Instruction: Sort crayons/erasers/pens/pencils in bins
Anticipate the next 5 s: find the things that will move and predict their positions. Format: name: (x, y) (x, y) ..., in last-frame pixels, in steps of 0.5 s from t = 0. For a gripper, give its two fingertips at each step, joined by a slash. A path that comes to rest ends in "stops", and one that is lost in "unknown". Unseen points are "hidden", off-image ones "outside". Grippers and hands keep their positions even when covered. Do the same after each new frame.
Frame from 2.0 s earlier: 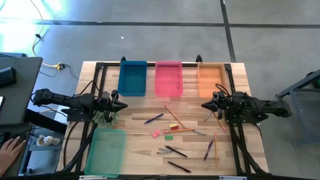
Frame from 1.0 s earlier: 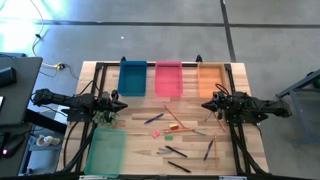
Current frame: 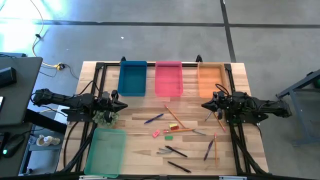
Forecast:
robot's left gripper: (128, 106)/(128, 106) (128, 106)/(128, 106) (128, 106)/(128, 106) (128, 106)/(128, 106) (125, 95)/(125, 95) (127, 90)/(127, 90) (138, 84)/(140, 88) (151, 89)/(153, 95) (152, 103)/(154, 108) (151, 113)/(154, 117) (150, 117)/(153, 120)

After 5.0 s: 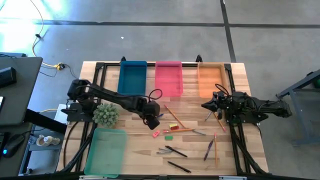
robot's left gripper: (150, 117)/(153, 120) (149, 118)/(152, 122) (149, 118)/(152, 122) (148, 119)/(150, 122) (148, 123)/(148, 124) (152, 118)/(152, 119) (140, 91)/(141, 92) (133, 83)/(134, 83) (132, 79)/(133, 79) (131, 80)/(132, 80) (129, 80)/(131, 80)
robot's right gripper: (201, 106)/(201, 106) (201, 106)/(201, 106) (201, 106)/(201, 106) (201, 106)/(201, 106) (201, 106)/(201, 106) (202, 103)/(202, 103) (204, 99)/(204, 99) (205, 95)/(205, 95) (200, 96)/(200, 96) (199, 100)/(199, 100) (204, 109)/(204, 109)

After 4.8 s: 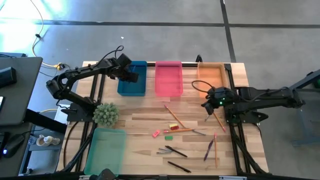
robot's left gripper: (130, 80)/(131, 80) (129, 79)/(132, 80) (132, 76)/(135, 77) (135, 85)/(138, 87) (138, 94)/(140, 97) stops
robot's right gripper: (202, 106)/(202, 106) (205, 114)/(205, 114) (206, 114)/(206, 114) (207, 114)/(207, 114) (208, 119)/(208, 119) (208, 119)/(208, 119) (203, 123)/(203, 120) (201, 120)/(203, 118) (202, 116)/(205, 115) (206, 115)/(209, 116) (206, 117)/(210, 118)

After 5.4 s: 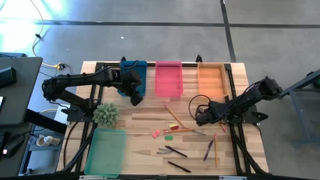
robot's left gripper: (138, 94)/(140, 97) (138, 94)/(140, 97) (138, 94)/(140, 98) (135, 93)/(137, 97) (134, 91)/(136, 94) (134, 91)/(136, 94) (135, 90)/(138, 93) (135, 91)/(138, 93) (135, 96)/(139, 98) (135, 102)/(139, 104) (150, 104)/(154, 107)
robot's right gripper: (206, 116)/(209, 117) (206, 118)/(208, 118) (207, 119)/(207, 119) (198, 122)/(198, 122) (184, 116)/(184, 116) (176, 98)/(176, 98) (172, 81)/(172, 81) (171, 87)/(171, 87) (172, 90)/(172, 90) (174, 90)/(175, 89) (176, 86)/(178, 83)

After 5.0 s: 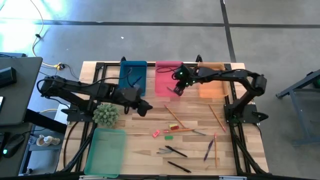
robot's left gripper: (150, 104)/(154, 107) (159, 101)/(161, 104) (155, 99)/(156, 103) (151, 112)/(153, 115) (154, 122)/(156, 124) (152, 129)/(157, 133) (153, 132)/(157, 137) (152, 132)/(156, 136) (153, 134)/(154, 135) (153, 138)/(154, 140) (140, 141)/(141, 143)
robot's right gripper: (176, 86)/(178, 83) (185, 83)/(187, 81) (192, 88)/(194, 86) (194, 91)/(196, 89) (194, 91)/(196, 89) (194, 91)/(196, 89) (194, 91)/(196, 89) (194, 91)/(196, 89) (194, 91)/(196, 89) (197, 89)/(199, 87) (199, 89)/(201, 86)

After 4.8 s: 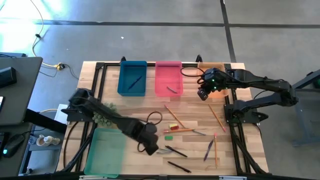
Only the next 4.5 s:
robot's left gripper: (148, 140)/(149, 142) (125, 143)/(127, 145) (108, 149)/(110, 150) (111, 149)/(113, 149) (111, 145)/(112, 146) (110, 144)/(114, 146) (107, 145)/(113, 148) (106, 143)/(112, 147) (111, 139)/(116, 143) (119, 129)/(124, 131)
robot's right gripper: (198, 89)/(200, 86) (199, 89)/(201, 86) (198, 89)/(201, 86) (198, 90)/(200, 88) (197, 98)/(199, 96) (197, 103)/(199, 101) (197, 103)/(199, 102) (197, 101)/(199, 99) (197, 99)/(199, 97) (198, 94)/(200, 92)

